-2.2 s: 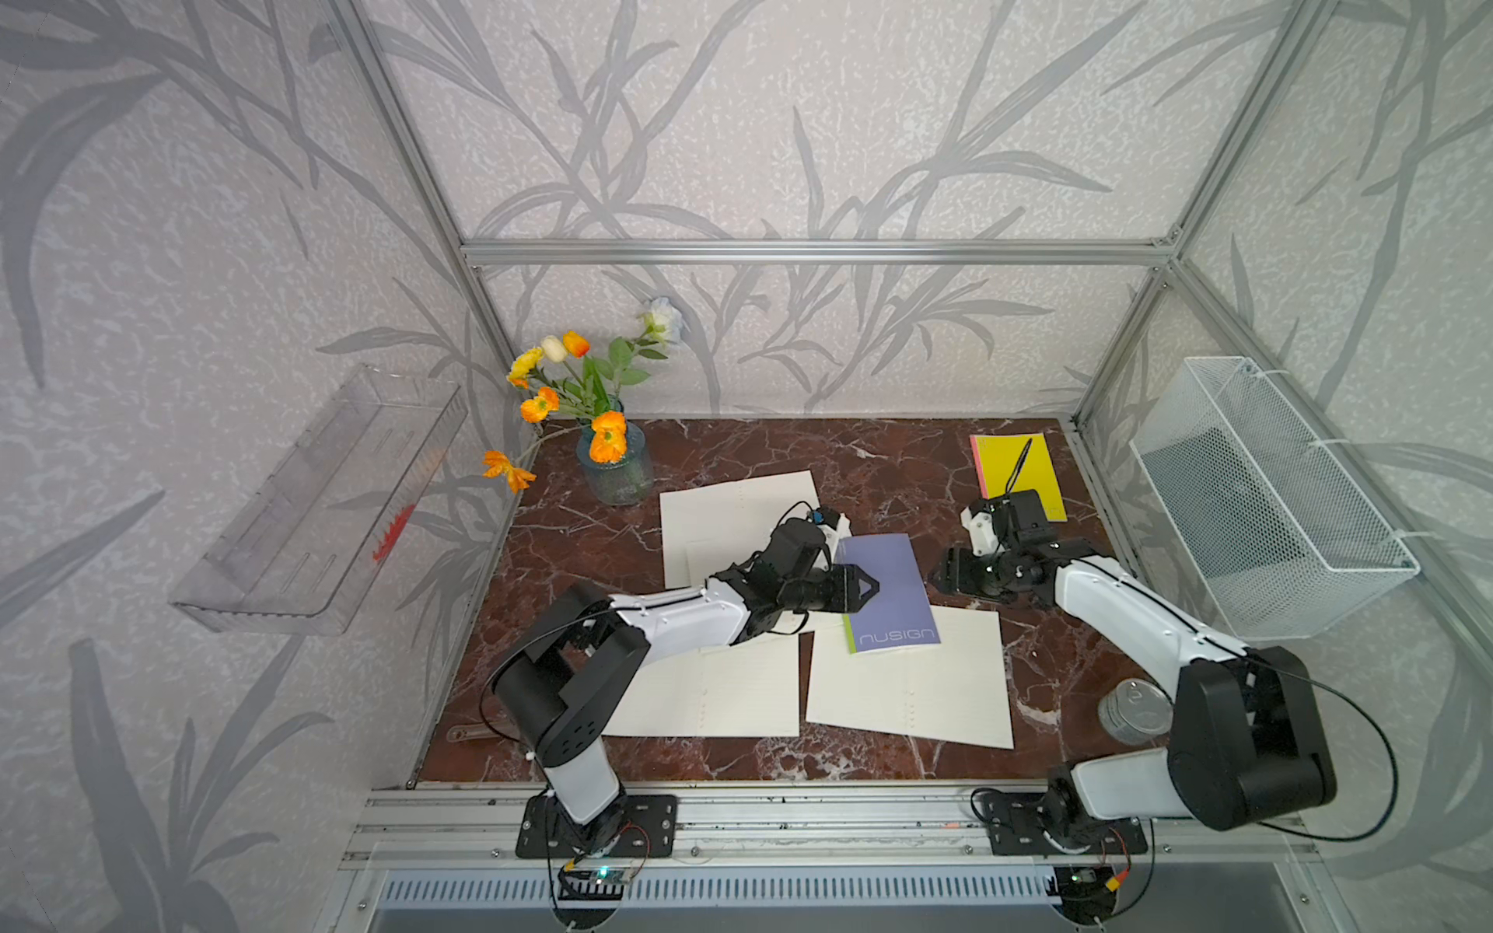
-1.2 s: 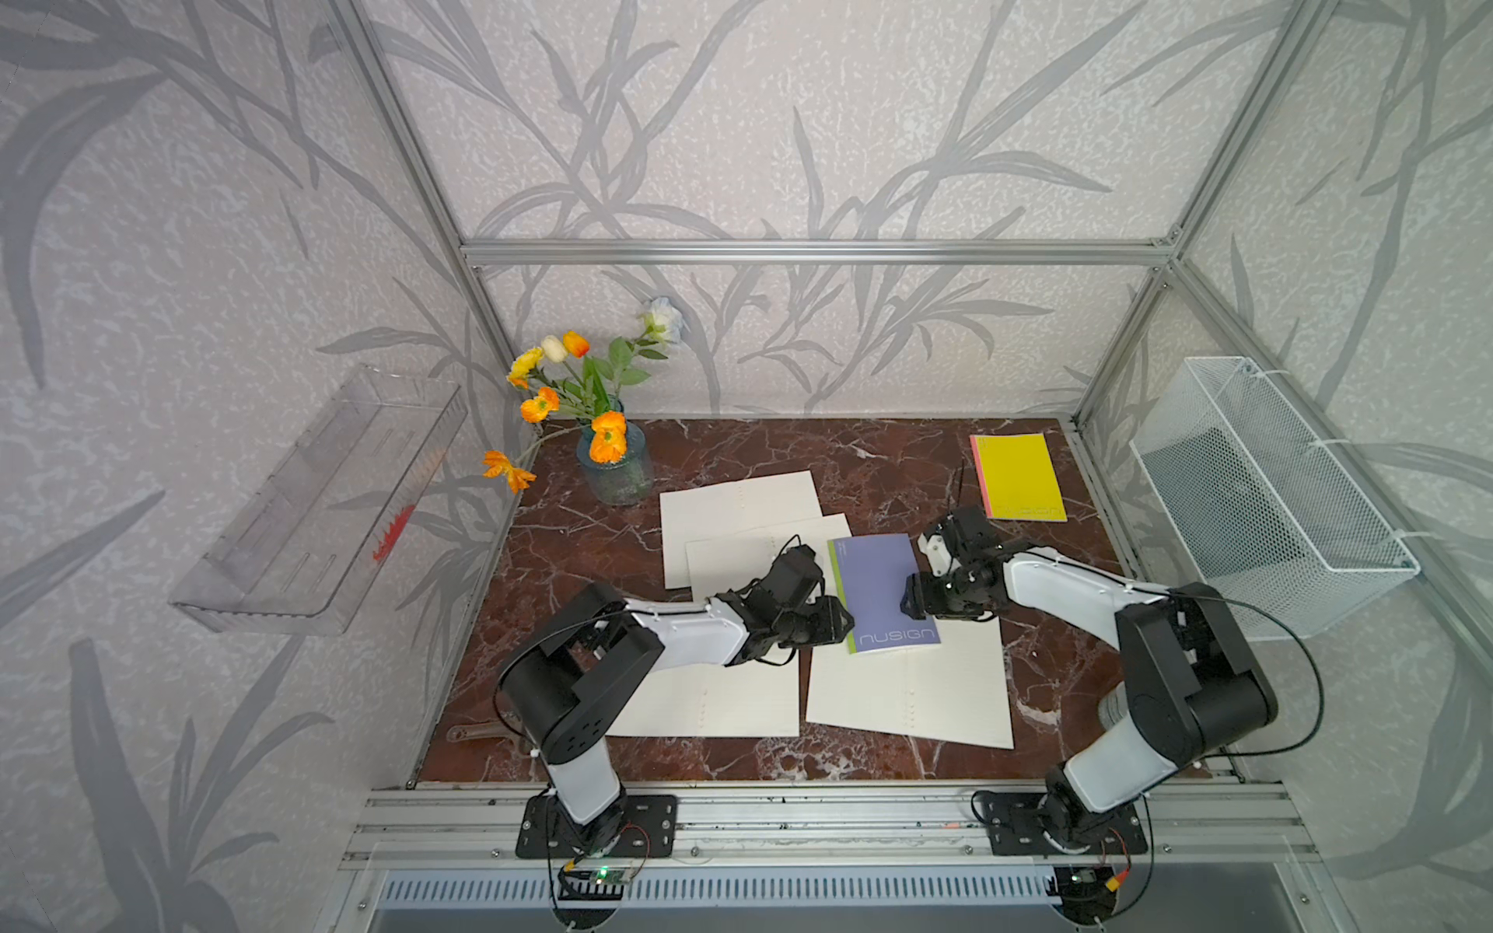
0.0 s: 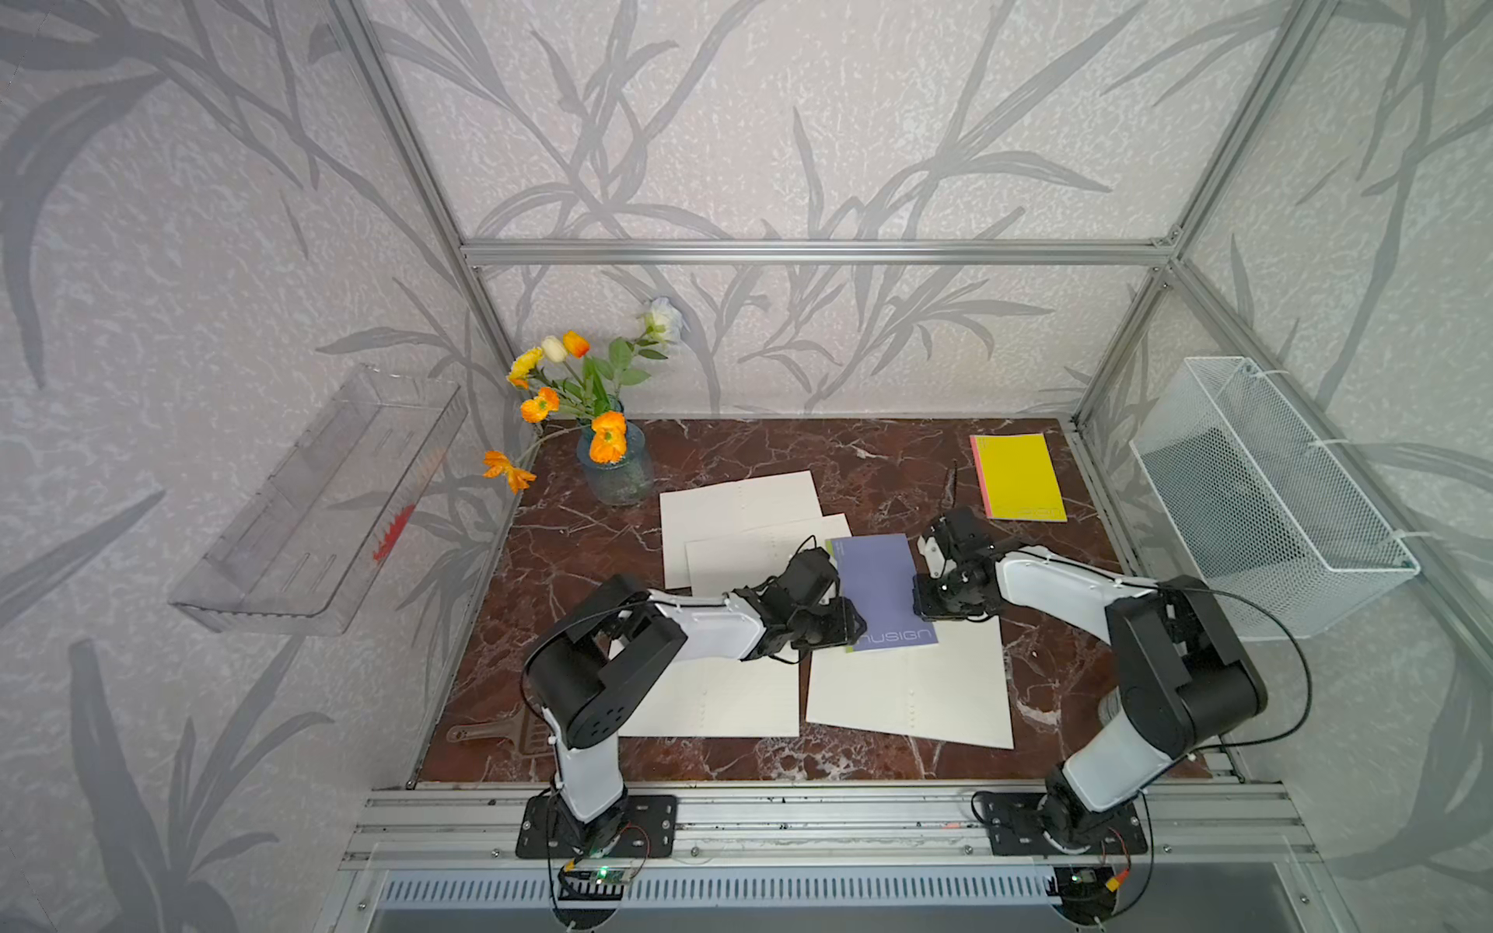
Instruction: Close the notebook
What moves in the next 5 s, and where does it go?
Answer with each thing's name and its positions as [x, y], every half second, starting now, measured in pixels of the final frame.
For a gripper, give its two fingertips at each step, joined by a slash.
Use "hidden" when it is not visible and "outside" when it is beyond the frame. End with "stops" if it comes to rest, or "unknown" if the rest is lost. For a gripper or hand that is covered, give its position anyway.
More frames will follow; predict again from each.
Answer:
purple notebook: [884, 590] [883, 589] [884, 587] [890, 582] [901, 573] [914, 559] [928, 543] [914, 504] [925, 490] [934, 477] [933, 476]
robot's left gripper: [844, 631]/[865, 628] [847, 624]/[867, 621] [851, 622]/[862, 621] [858, 614]/[863, 614] [867, 602]/[868, 602] [883, 582]/[884, 582] [894, 560]/[895, 560] [883, 522]/[884, 522] [894, 508]/[895, 508] [906, 495]/[907, 495] [904, 497]/[906, 496]
robot's right gripper: [914, 610]/[927, 610] [914, 610]/[928, 610] [913, 610]/[928, 610] [914, 609]/[929, 609] [917, 604]/[938, 605] [942, 576]/[967, 580] [968, 574]/[996, 580] [973, 577]/[1001, 584] stops

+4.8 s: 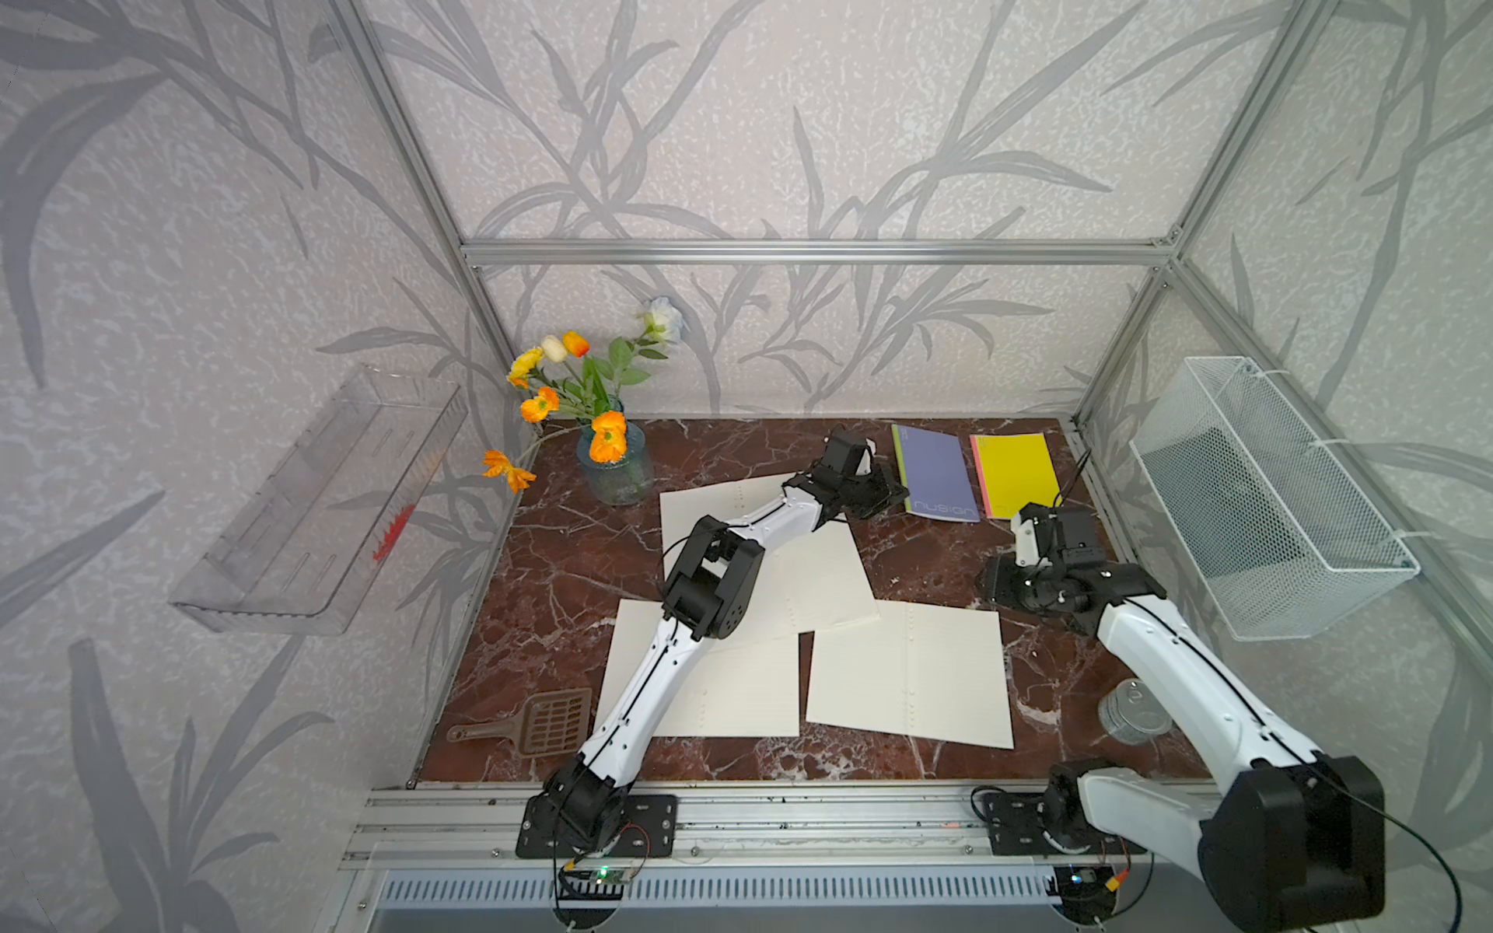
robot's left gripper: [908, 493]/[909, 493] [897, 497]/[903, 493] [880, 502]/[891, 494] [853, 503]/[868, 496] [804, 549]/[821, 542] [744, 605]/[764, 597] [694, 620]/[716, 609] [685, 633]/[707, 621] [693, 631]/[714, 619] stops
robot's right gripper: [978, 582]/[1007, 589] [979, 589]/[1010, 596] [979, 589]/[1010, 597] [971, 589]/[1004, 598] [936, 594]/[969, 598] [897, 586]/[928, 587] [876, 581]/[905, 581] [866, 590]/[893, 589] [860, 594]/[885, 592] stops

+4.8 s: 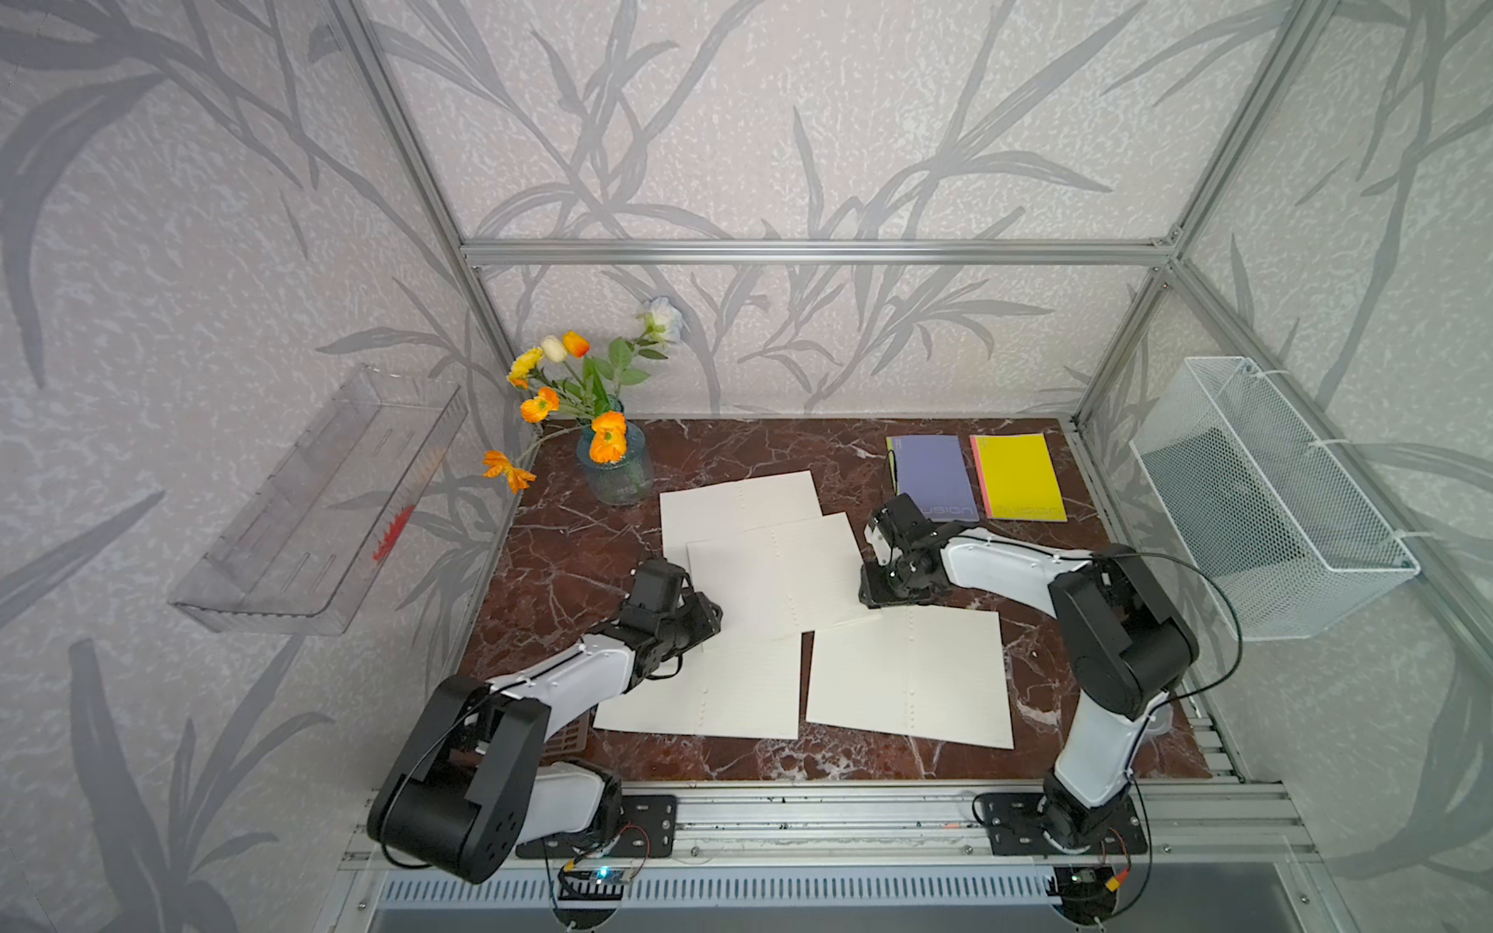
green-covered notebook: [779, 581] [779, 579] [781, 575] [781, 568] [785, 563] [796, 560] [807, 558] [816, 562] stops
robot's left gripper: [701, 625]/[720, 613] [702, 621]/[721, 610] [707, 608]/[726, 597] [715, 594]/[734, 584] [728, 575]/[746, 566] [757, 551]/[774, 543] [787, 544]/[804, 538] [798, 541]/[816, 535] [787, 566]/[806, 559] [776, 576]/[795, 569] [770, 586]/[788, 578]

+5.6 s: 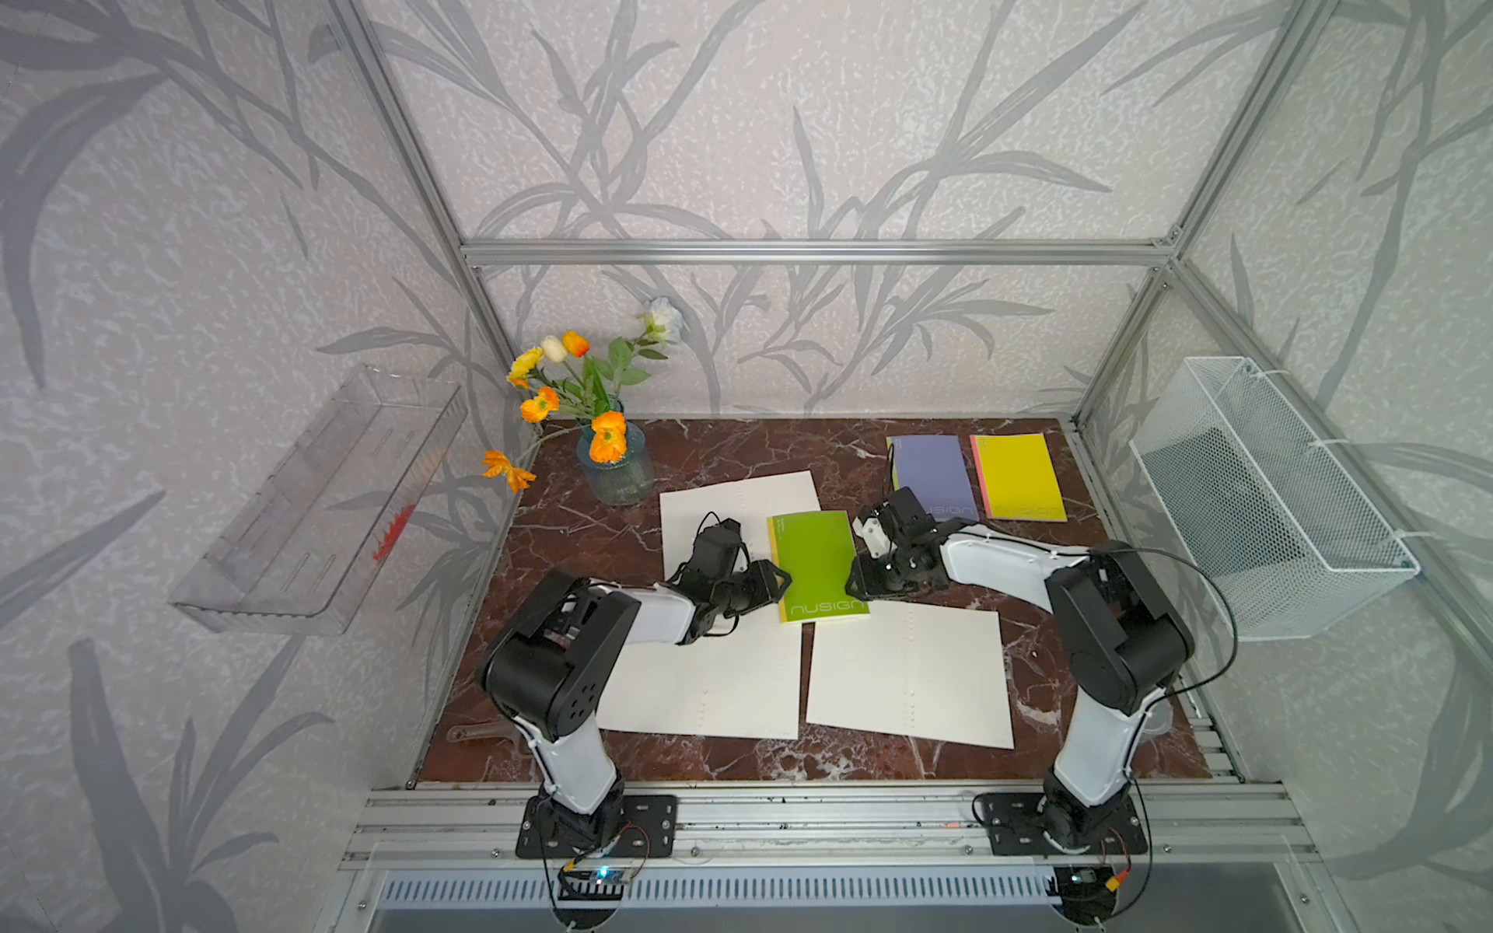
green-covered notebook: [819, 564] [817, 563] [815, 563] [814, 561] [814, 560] [814, 560] [817, 550] [821, 511] [830, 490] [839, 470] [848, 465]
robot's left gripper: [771, 588]/[789, 580] [777, 584]/[794, 577] [780, 584]/[796, 577] [783, 573]/[795, 568] [785, 577]/[793, 574] [786, 580]/[789, 578] [791, 563]/[793, 562] [804, 521]/[806, 520] [815, 488]/[816, 487] [818, 474]/[820, 473] [827, 470]/[829, 469]
robot's right gripper: [846, 591]/[863, 590] [847, 593]/[864, 591] [844, 595]/[860, 593] [842, 596]/[858, 594] [841, 596]/[857, 594] [841, 598]/[857, 596] [854, 577]/[871, 576] [894, 556]/[913, 557] [904, 555]/[923, 557] [904, 543]/[924, 546] [912, 541]/[931, 544]

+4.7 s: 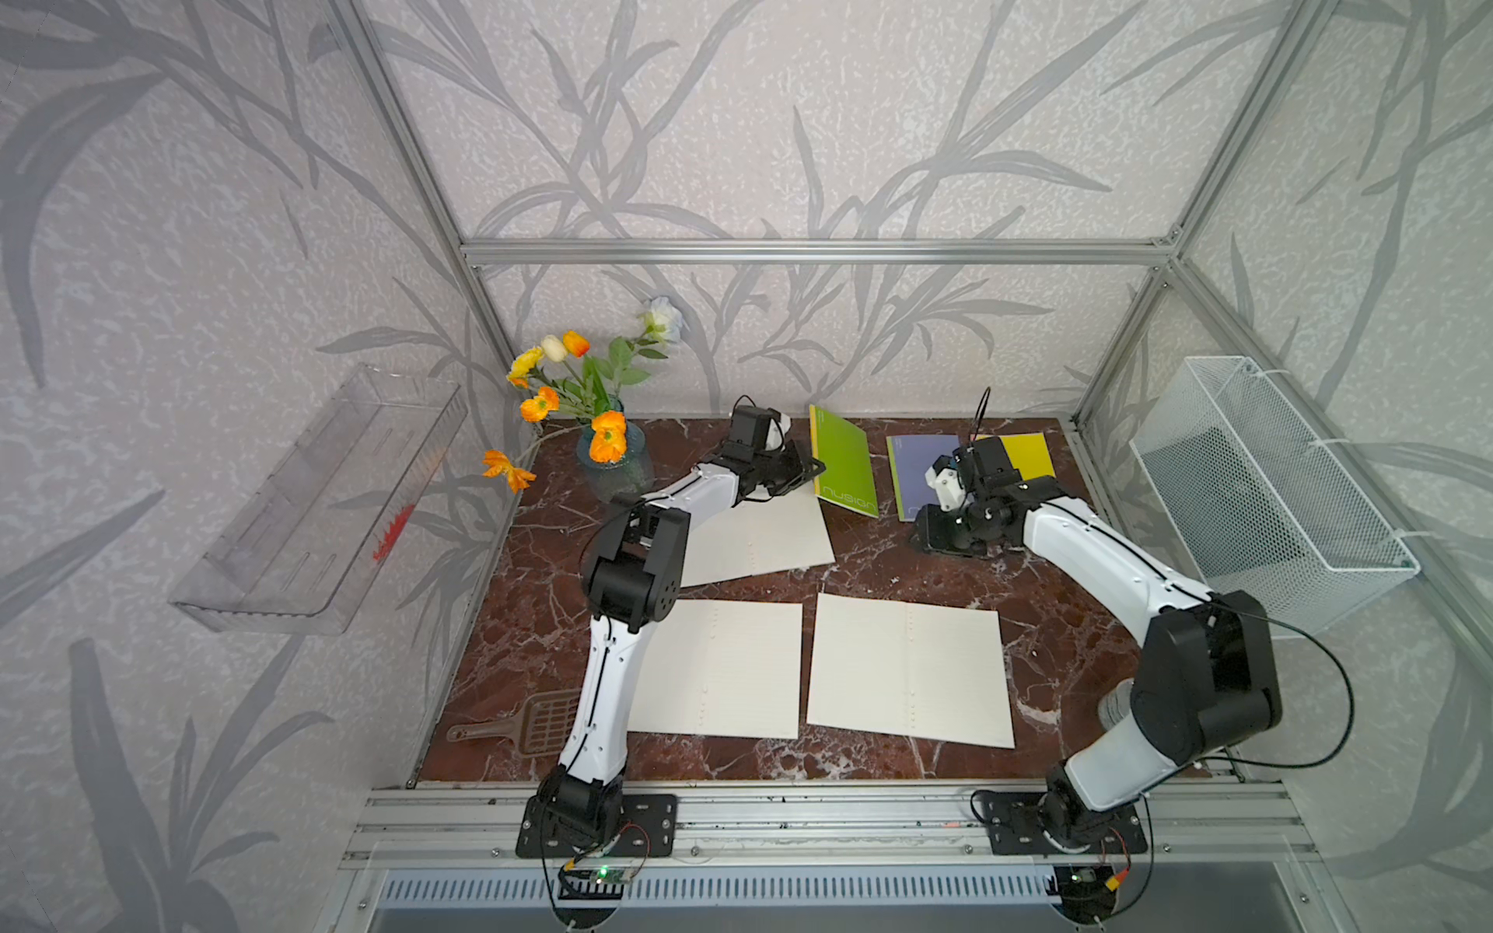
robot's left gripper: [822, 468]/[824, 467] [830, 471]/[831, 470] [834, 476]/[835, 474] [838, 473]/[839, 472] [841, 476]/[842, 474] [838, 488]/[844, 482] [828, 489]/[838, 481] [812, 475]/[825, 468] [772, 526]/[787, 518] [724, 552]/[742, 543] [681, 577]/[701, 563]
robot's right gripper: [907, 543]/[926, 546] [918, 541]/[937, 545] [922, 544]/[941, 549] [926, 548]/[945, 552] [927, 548]/[946, 553] [926, 549]/[945, 553] [925, 548]/[944, 553] [921, 550]/[940, 555] [889, 555]/[908, 558] [858, 547]/[877, 549] [848, 545]/[866, 547]

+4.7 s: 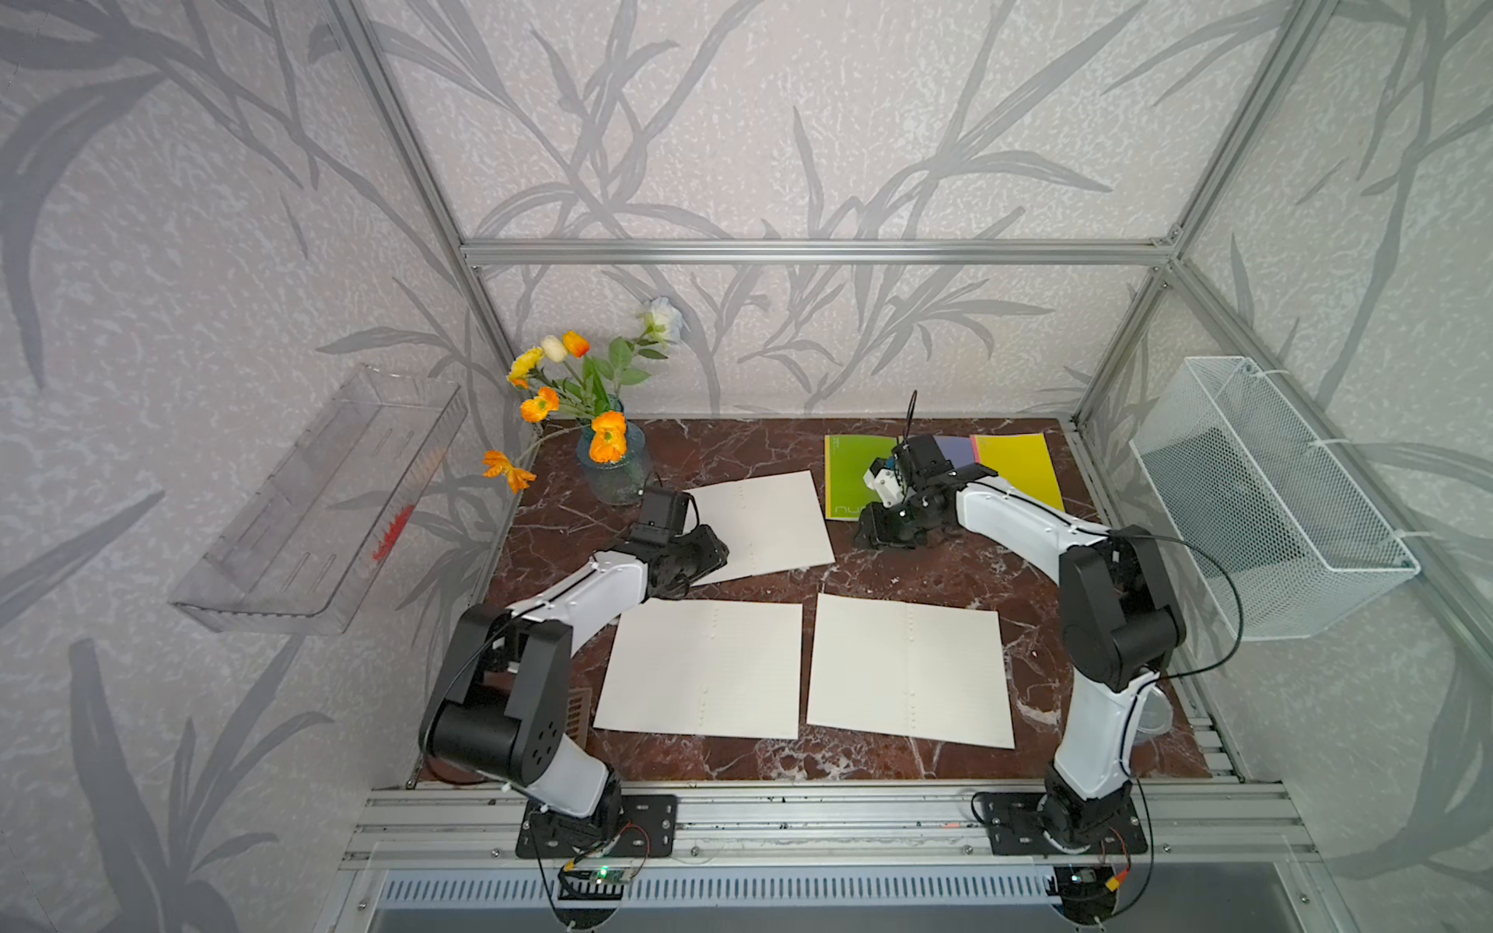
robot's left gripper: [705, 562]/[725, 550] [674, 592]/[694, 577] [662, 600]/[681, 584] [658, 596]/[674, 579] [662, 592]/[677, 576] [665, 588]/[678, 574] [667, 587]/[678, 575] [669, 581]/[675, 575] [671, 579]/[672, 578] [671, 571]/[672, 571] [672, 567]/[673, 566]

